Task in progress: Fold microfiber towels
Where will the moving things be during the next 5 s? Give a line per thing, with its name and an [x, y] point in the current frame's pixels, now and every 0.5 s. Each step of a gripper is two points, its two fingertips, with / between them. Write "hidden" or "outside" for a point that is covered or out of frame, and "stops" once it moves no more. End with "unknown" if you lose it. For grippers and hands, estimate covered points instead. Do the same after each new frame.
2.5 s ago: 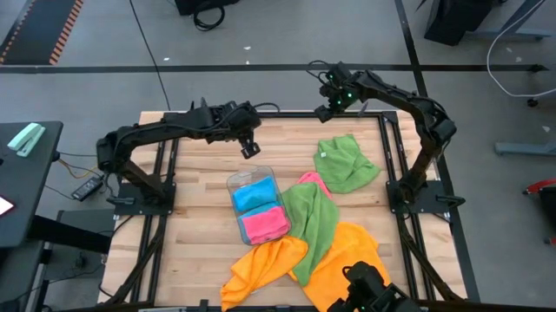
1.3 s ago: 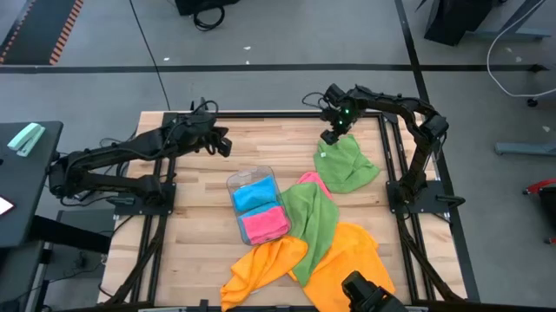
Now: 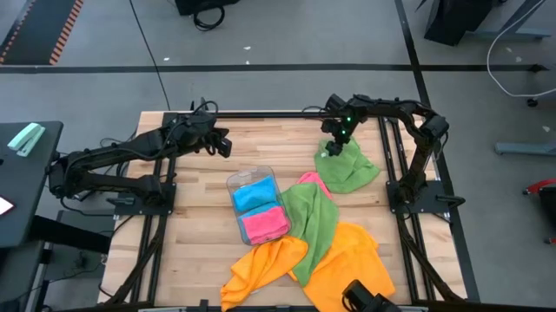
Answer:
green microfiber towel: [345, 165] [346, 171] [328, 169] [310, 167] [293, 166] [296, 163] [306, 178] [291, 176] [311, 179] [334, 181] [330, 205]
robot's left gripper: [229, 130]/[230, 131] [229, 130]/[230, 131] [230, 131]/[231, 132] [240, 133]/[240, 134] [253, 149]/[253, 150] [259, 150]/[259, 152] [260, 155]/[260, 156] [260, 154]/[259, 156] [261, 154]/[261, 154] [277, 155]/[277, 155] [278, 154]/[278, 154]
robot's right gripper: [329, 156]/[334, 149] [333, 162]/[334, 159] [324, 143]/[325, 142] [307, 133]/[307, 132] [297, 156]/[297, 155] [305, 155]/[305, 154] [311, 174]/[311, 173] [300, 168]/[300, 167] [317, 177]/[318, 176] [341, 176]/[342, 175] [331, 200]/[331, 199]

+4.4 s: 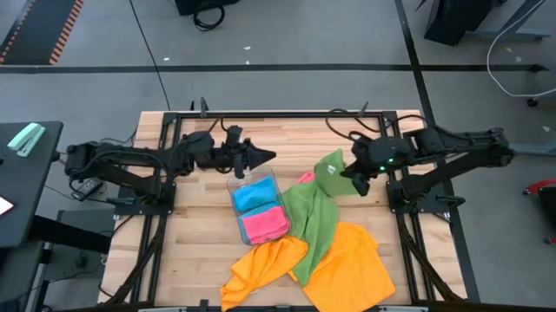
green microfiber towel: [335, 175] [330, 205] [330, 207] [330, 209] [329, 210] [329, 210] [329, 210] [329, 207] [329, 202] [324, 187] [333, 234]
robot's right gripper: [340, 175]/[341, 174] [334, 196]/[334, 195] [341, 200]/[343, 196] [333, 204]/[335, 198] [321, 219]/[325, 211] [314, 226]/[317, 219] [312, 225]/[312, 221] [315, 217]/[315, 217] [327, 193]/[327, 193] [336, 171]/[336, 171] [348, 212]/[347, 212]

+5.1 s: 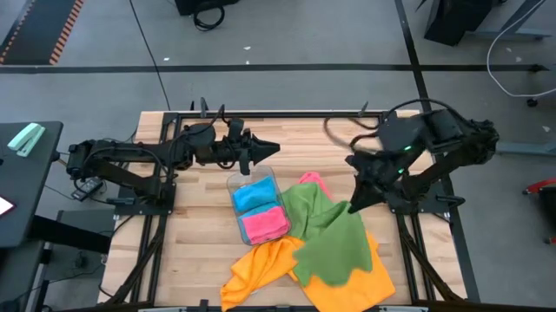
green microfiber towel: [336, 246] [333, 229] [333, 225] [333, 225] [333, 225] [333, 225] [333, 224] [332, 205] [326, 162] [323, 140] [323, 151]
robot's left gripper: [281, 147]/[281, 149] [281, 151]/[281, 154] [281, 154]/[281, 156] [280, 157]/[281, 159] [280, 157]/[281, 159] [280, 159]/[281, 161] [280, 159]/[281, 161] [281, 160]/[281, 162] [294, 168]/[297, 173] [295, 141]/[298, 146] [289, 140]/[291, 146]
robot's right gripper: [348, 212]/[347, 212] [349, 192]/[348, 191] [352, 181]/[354, 173] [321, 176]/[324, 168] [318, 180]/[320, 172] [319, 180]/[320, 177] [320, 171]/[320, 171] [317, 145]/[317, 145] [328, 116]/[328, 116] [327, 46]/[327, 46] [328, 120]/[328, 120]

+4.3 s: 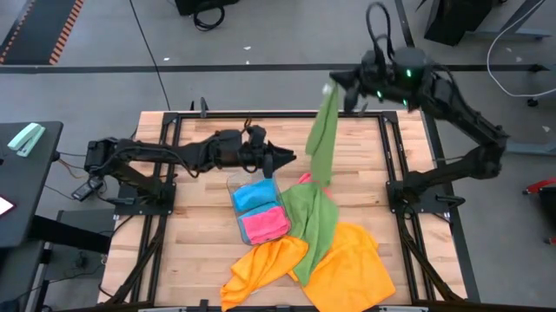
green microfiber towel: [323, 136] [323, 147] [323, 157] [322, 168] [323, 175] [323, 176] stops
robot's left gripper: [294, 154]/[297, 158] [291, 139]/[293, 145] [289, 141]/[291, 147] [288, 141]/[291, 147] [288, 142]/[291, 148] [287, 155]/[290, 161] [281, 183]/[283, 190] [281, 184]/[283, 191] [281, 183]/[282, 191] [277, 188]/[279, 196] [277, 187]/[279, 195]
robot's right gripper: [329, 75]/[329, 75] [332, 73]/[332, 73] [331, 172]/[331, 172] [321, 213]/[321, 212] [328, 232]/[324, 220] [331, 198]/[330, 186] [323, 174]/[324, 164] [325, 161]/[328, 154] [320, 159]/[322, 154] stops

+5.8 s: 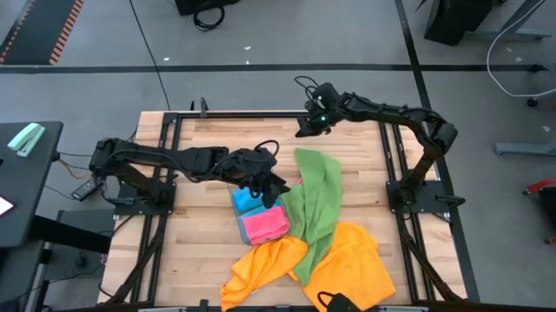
green microfiber towel: [321, 183] [321, 183] [321, 183] [321, 183] [322, 182] [322, 182] [320, 185] [310, 191] [304, 182] [290, 140] [291, 132]
robot's left gripper: [285, 184]/[289, 191] [288, 186]/[292, 192] [287, 185]/[291, 192] [287, 187]/[291, 193] [287, 187]/[291, 193] [287, 187]/[291, 194] [288, 189]/[291, 196] [288, 187]/[291, 195] [274, 184]/[279, 191] [278, 168]/[284, 174] [276, 137]/[285, 147]
robot's right gripper: [296, 137]/[297, 137] [304, 149]/[308, 147] [314, 154]/[317, 152] [317, 154]/[319, 150] [319, 158]/[320, 156] [318, 155]/[318, 153] [290, 151]/[291, 151] [275, 149]/[276, 148] [274, 138]/[274, 137] [294, 99]/[294, 98] [309, 70]/[310, 68]

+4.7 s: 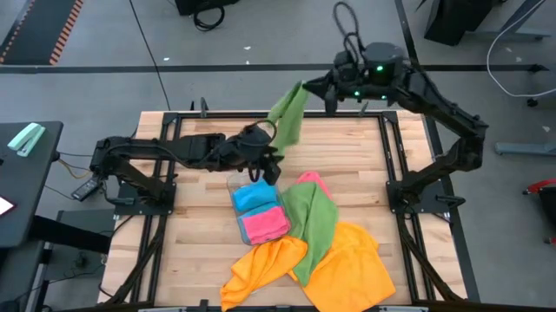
green microfiber towel: [285, 123] [295, 137] [305, 152] [315, 166] [313, 166] [311, 166] [309, 167] [310, 178] [308, 183] stops
robot's left gripper: [279, 151]/[285, 158] [277, 131]/[287, 141] [300, 140]/[307, 156] [308, 160]/[309, 177] [310, 163]/[310, 178] [309, 153]/[312, 169] [306, 150]/[309, 165] [308, 152]/[312, 166] [301, 168]/[304, 181] [289, 185]/[291, 196] [283, 192]/[285, 201]
robot's right gripper: [302, 87]/[303, 85] [316, 82]/[317, 80] [321, 118]/[320, 115] [325, 126]/[324, 124] [322, 118]/[322, 116] [314, 118]/[313, 115] [313, 120]/[313, 118] [312, 118]/[312, 116] [327, 141]/[327, 138] [319, 170]/[318, 164] [312, 173]/[310, 166]

